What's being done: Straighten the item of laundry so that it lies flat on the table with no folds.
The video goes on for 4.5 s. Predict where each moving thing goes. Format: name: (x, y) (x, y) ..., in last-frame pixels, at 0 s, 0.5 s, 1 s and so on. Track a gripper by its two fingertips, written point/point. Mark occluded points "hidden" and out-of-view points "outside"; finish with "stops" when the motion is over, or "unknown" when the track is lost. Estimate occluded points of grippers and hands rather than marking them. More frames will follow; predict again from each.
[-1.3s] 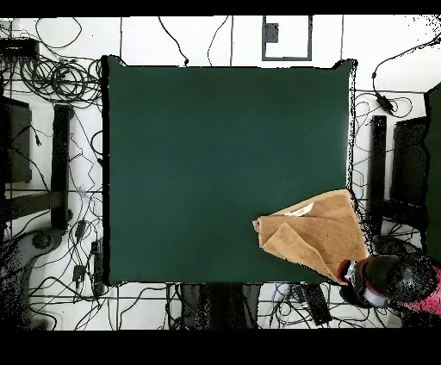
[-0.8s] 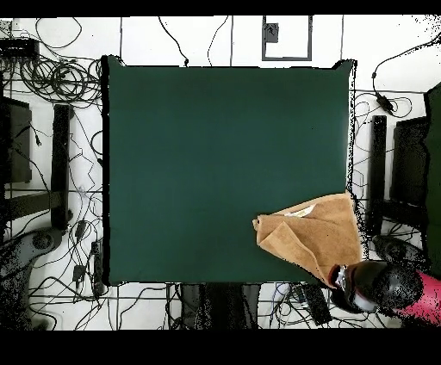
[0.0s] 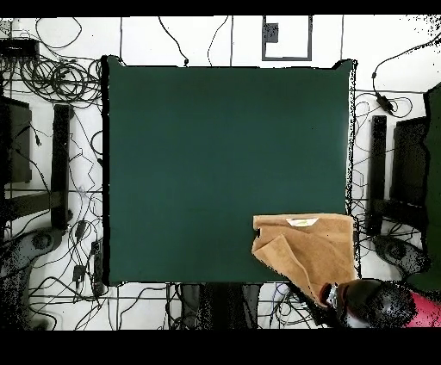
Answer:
tan towel: (310, 252) (304, 259) (300, 260) (298, 255) stops
gripper: (330, 299)/(331, 299) (326, 313)/(326, 313) (319, 321)/(320, 321) (306, 286)/(307, 286) (292, 251)/(292, 251) (296, 260)/(302, 261) (300, 261)/(314, 264) (307, 254)/(321, 257) (307, 249)/(321, 252) (306, 243)/(319, 245)

